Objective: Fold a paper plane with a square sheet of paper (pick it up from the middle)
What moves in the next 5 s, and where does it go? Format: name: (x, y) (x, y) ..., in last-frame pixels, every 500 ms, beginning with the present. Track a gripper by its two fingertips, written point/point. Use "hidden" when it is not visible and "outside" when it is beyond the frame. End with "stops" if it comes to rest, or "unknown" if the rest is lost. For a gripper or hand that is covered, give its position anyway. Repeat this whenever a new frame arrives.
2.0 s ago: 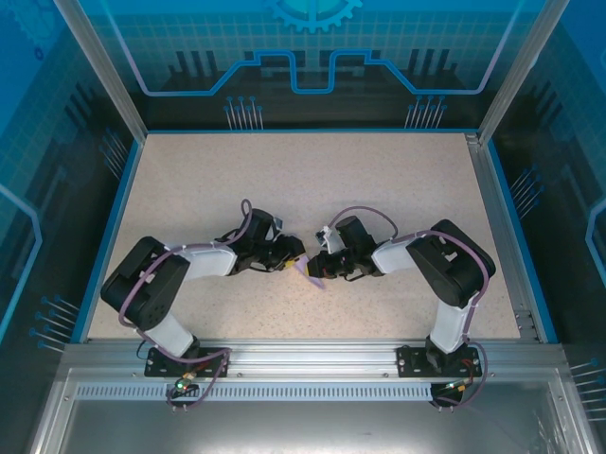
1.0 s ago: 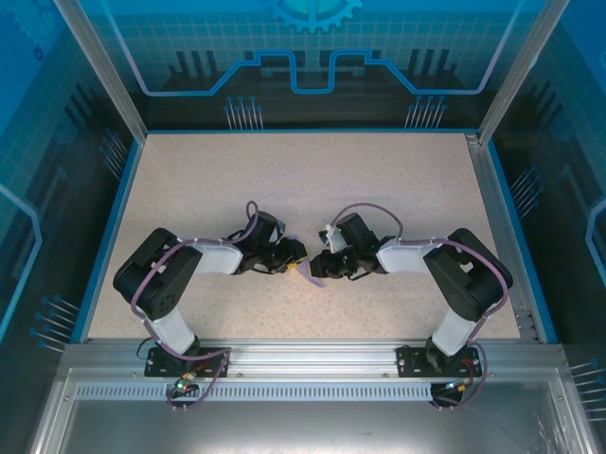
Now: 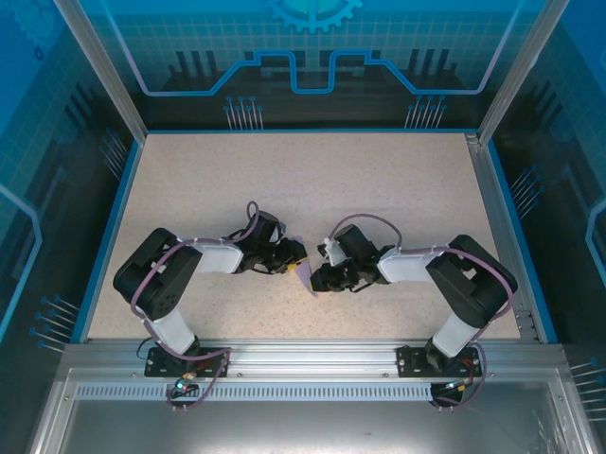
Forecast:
robot's right gripper: (311, 288)/(314, 288) (309, 295)/(315, 294) (308, 296)/(315, 293) (312, 298)/(319, 294) (315, 294)/(316, 293) (318, 296)/(324, 292) (318, 278)/(327, 278) (314, 283)/(319, 284) (312, 287)/(313, 287) (312, 289)/(312, 289) (305, 289)/(306, 288)

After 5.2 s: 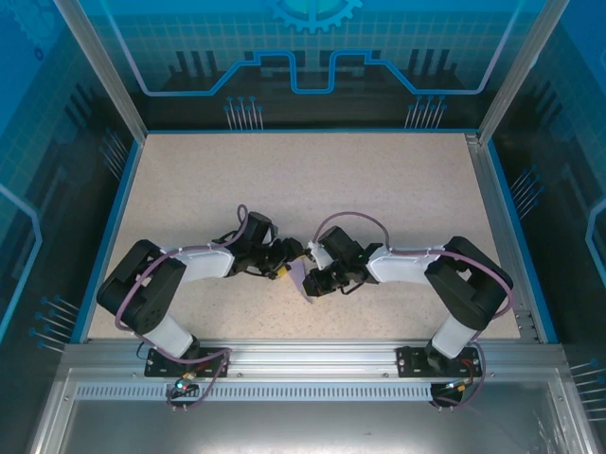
robot's left gripper: (290, 268)/(304, 256) (286, 265)/(301, 252) (289, 264)/(303, 252) (289, 263)/(296, 257) (286, 266)/(290, 262) (296, 261)/(298, 259) stops
robot's right gripper: (305, 291)/(306, 291) (305, 293)/(306, 293) (305, 293)/(306, 292) (305, 293)/(306, 292) (304, 294)/(310, 293) (312, 291)/(319, 289) (315, 285)/(324, 283) (315, 287)/(323, 287) (317, 285)/(324, 286) (317, 290)/(322, 291) (315, 295)/(316, 295)

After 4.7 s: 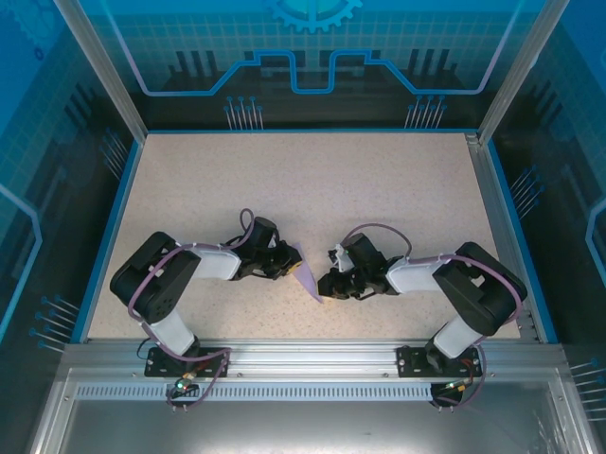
robot's left gripper: (298, 264)/(301, 262) (298, 265)/(300, 262) (297, 265)/(300, 262) (296, 266)/(299, 263) (292, 263)/(295, 259) (288, 259)/(292, 255) (270, 235)/(275, 230) (281, 237)/(285, 234) (291, 255)/(295, 252) (292, 255)/(296, 252) (280, 244)/(284, 240)
robot's right gripper: (317, 292)/(320, 293) (310, 301)/(311, 300) (312, 301)/(316, 300) (299, 292)/(300, 292) (300, 296)/(300, 296) (302, 295)/(302, 295) stops

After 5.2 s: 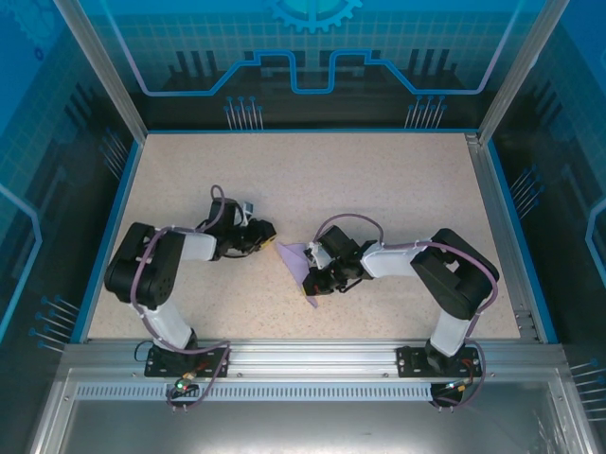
robot's left gripper: (273, 237)/(277, 233) (296, 247)/(301, 244) (298, 256)/(302, 253) stops
robot's right gripper: (306, 293)/(306, 293) (316, 286)/(316, 286) (322, 285)/(328, 283) (320, 297)/(330, 287) (322, 301)/(328, 292) (325, 297)/(326, 295) (328, 299)/(333, 293) (333, 281)/(338, 281) (327, 292)/(329, 292) (327, 300)/(327, 300) (326, 305)/(327, 305)

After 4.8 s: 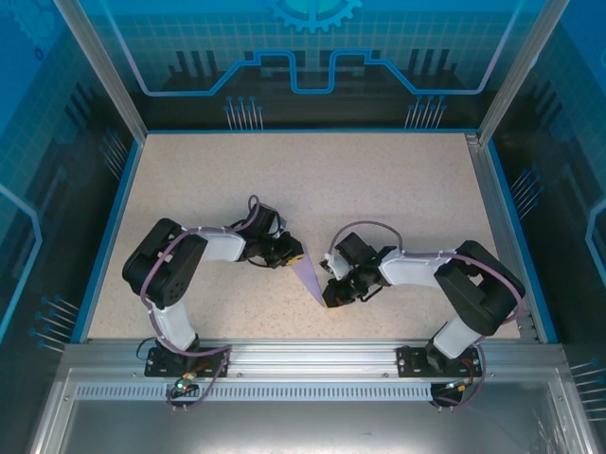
purple folded paper plane: (302, 267) (302, 267) (302, 267) (302, 267) (302, 267) (300, 268) (300, 268) (298, 270) (294, 274) stops
robot's left gripper: (299, 258)/(302, 255) (299, 258)/(302, 255) (299, 258)/(302, 255) (299, 258)/(302, 255) (299, 258)/(302, 255) (294, 257)/(302, 251) (280, 254)/(300, 245) (275, 267)/(288, 263) (269, 278)/(277, 275) stops
robot's right gripper: (325, 305)/(326, 305) (324, 299)/(332, 296) (315, 301)/(325, 296) (316, 304)/(322, 299) (316, 303)/(320, 301) (327, 293)/(343, 288) (338, 276)/(354, 277) (312, 271)/(326, 272) (299, 277)/(312, 276) (293, 283)/(304, 279) (299, 288)/(307, 284)

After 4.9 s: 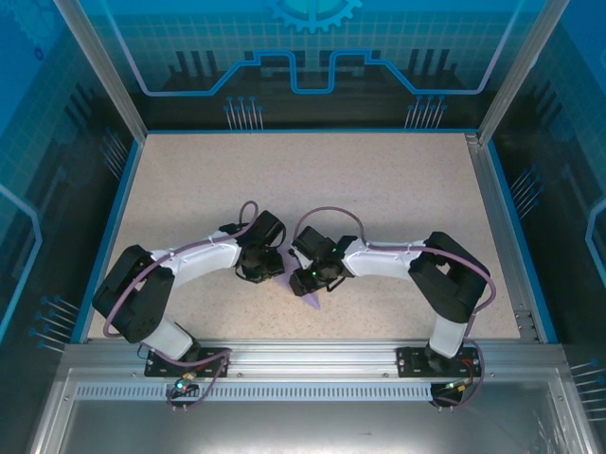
purple folded paper plane: (293, 274) (297, 270) (311, 245) (321, 229) stops
robot's left gripper: (269, 277)/(278, 273) (261, 267)/(271, 263) (247, 265)/(259, 259) (246, 263)/(258, 256) (247, 266)/(259, 259) (248, 266)/(260, 259) (249, 265)/(261, 258) (244, 260)/(259, 253) (198, 247)/(230, 231) (162, 247)/(194, 230) (177, 232)/(210, 222)
robot's right gripper: (297, 289)/(307, 284) (307, 279)/(308, 279) (325, 229)/(325, 229) (323, 238)/(325, 238) (321, 242)/(331, 241) (320, 242)/(332, 241) (317, 234)/(335, 232) (339, 207)/(363, 205) (409, 221)/(444, 225) (395, 221)/(425, 218) (391, 217)/(422, 212)

